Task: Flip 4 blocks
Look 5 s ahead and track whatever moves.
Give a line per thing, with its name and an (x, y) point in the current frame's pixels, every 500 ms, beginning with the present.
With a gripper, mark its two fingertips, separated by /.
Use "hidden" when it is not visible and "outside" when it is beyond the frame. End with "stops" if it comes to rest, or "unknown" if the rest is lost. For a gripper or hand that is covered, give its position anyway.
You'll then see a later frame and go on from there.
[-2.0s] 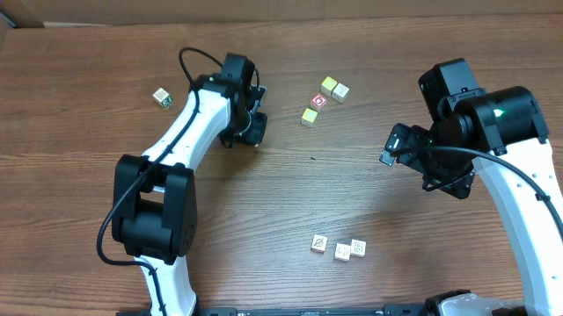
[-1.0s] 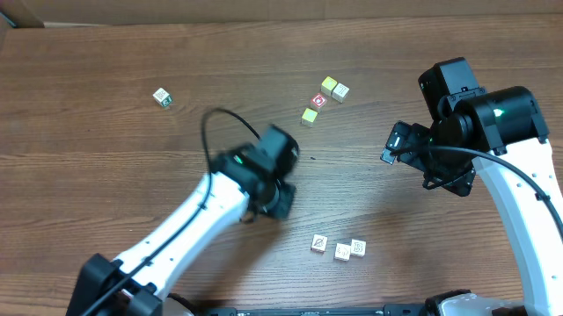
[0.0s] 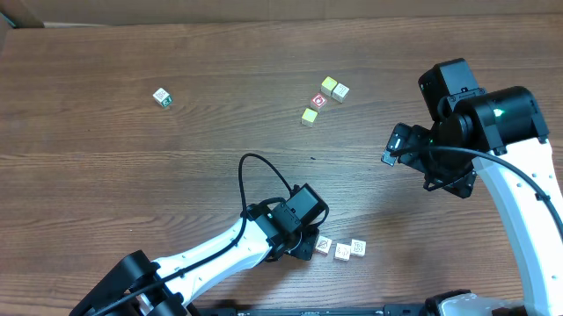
robot's left gripper: (301, 241)/(306, 242) (303, 237)/(311, 240) (299, 237)/(314, 241) (305, 234)/(319, 238) (309, 235)/(323, 240) (300, 229)/(314, 233) (255, 195)/(275, 197) (250, 202)/(272, 205) stops
robot's right gripper: (390, 160)/(439, 183) (390, 161)/(439, 183) (390, 161)/(439, 183) (389, 159)/(438, 182) (389, 159)/(438, 182) (389, 159)/(438, 181) (407, 194)/(409, 194) (386, 246)/(386, 246) (369, 253)/(369, 253) (373, 253)/(373, 253) (363, 234)/(363, 234)

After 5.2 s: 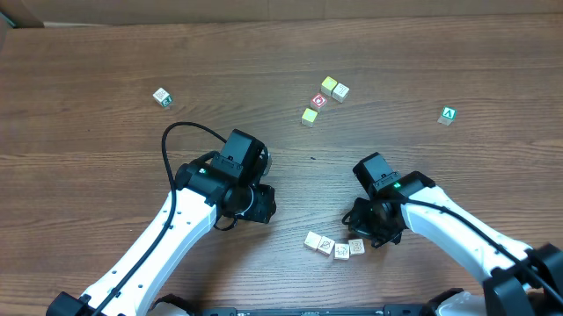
robot's right gripper: (362, 233)/(362, 233) (363, 239)/(363, 239) (357, 235)/(357, 235) (357, 240)/(357, 240) (355, 241)/(355, 241) (375, 240)/(375, 240) (365, 253)/(365, 253) (368, 256)/(368, 256) (360, 260)/(360, 260) (369, 258)/(369, 258) (356, 238)/(356, 238)

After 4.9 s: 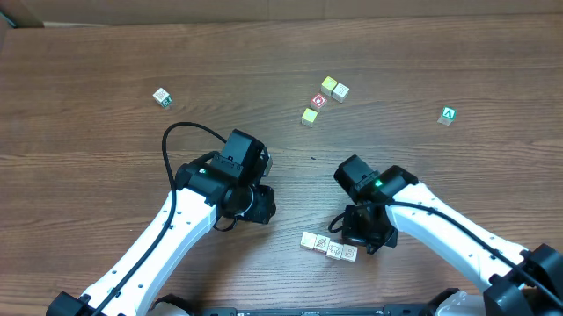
robot's right gripper: (361, 242)/(361, 242) (339, 215)/(339, 215) (326, 222)/(326, 222) (319, 229)/(319, 229) (318, 232)/(318, 232) (318, 234)/(318, 234) (318, 235)/(318, 235) (314, 230)/(314, 230) stops

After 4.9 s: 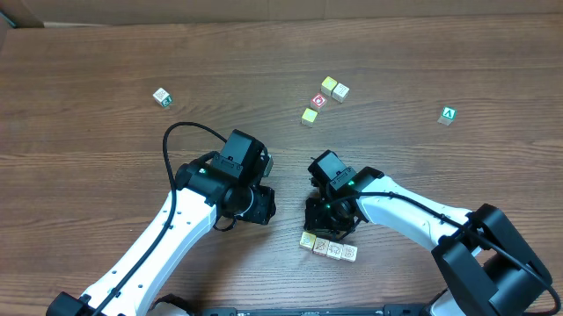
robot's left gripper: (253, 208)/(271, 211) (253, 208)/(271, 211) (253, 208)/(271, 211) (251, 213)/(268, 216) (253, 215)/(265, 217) (238, 214)/(279, 221) (253, 209)/(271, 213) (260, 228)/(260, 228) (270, 225)/(270, 225) (270, 227)/(270, 227) (274, 233)/(274, 233)
robot's right gripper: (311, 230)/(311, 230) (311, 233)/(311, 233) (316, 226)/(316, 226) (378, 210)/(378, 210) (388, 234)/(388, 234) (372, 263)/(400, 274) (355, 253)/(396, 272) (374, 277)/(374, 277) (359, 271)/(359, 271) (370, 256)/(370, 256) (369, 264)/(369, 264)

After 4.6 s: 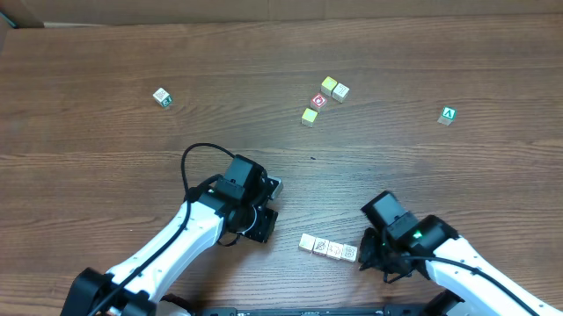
wooden block with leaf picture: (321, 247) (321, 247) (320, 247) (320, 247) (319, 245) (317, 245) (316, 246) (314, 248) stops
white wooden picture block: (334, 250) (334, 250) (334, 250) (334, 250) (332, 250) (330, 249) (329, 250) (327, 252) stops
wooden block with letter B: (349, 254) (349, 254) (349, 254) (348, 254) (346, 253) (344, 253) (343, 254) (341, 256) (338, 258) stops
robot's left gripper: (270, 228)/(270, 228) (274, 232)/(274, 232) (279, 235)/(279, 235) (285, 235)/(285, 236) (288, 232)/(288, 232) (292, 232)/(292, 232) (295, 235)/(295, 235) (292, 236)/(292, 236) (287, 233)/(287, 233) stops
robot's right gripper: (370, 258)/(370, 258) (367, 263)/(368, 263) (359, 256)/(359, 256) (357, 256)/(357, 256) (356, 256)/(356, 256) (354, 256)/(354, 256) (353, 257)/(353, 257) (350, 262)/(350, 262) (347, 265)/(347, 265) stops

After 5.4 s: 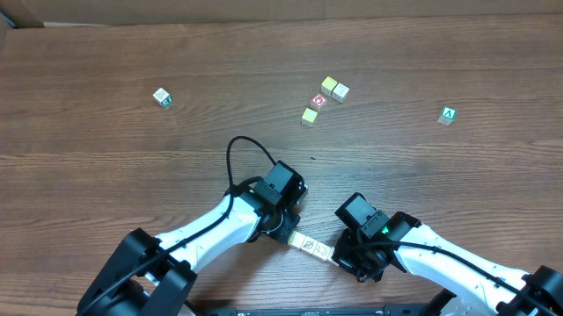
robot's right gripper: (342, 266)/(342, 266) (341, 266)/(341, 266) (339, 266)/(339, 266) (337, 266)/(337, 266) (335, 265)/(335, 265) (332, 270)/(332, 270) (332, 270)/(332, 270) stops

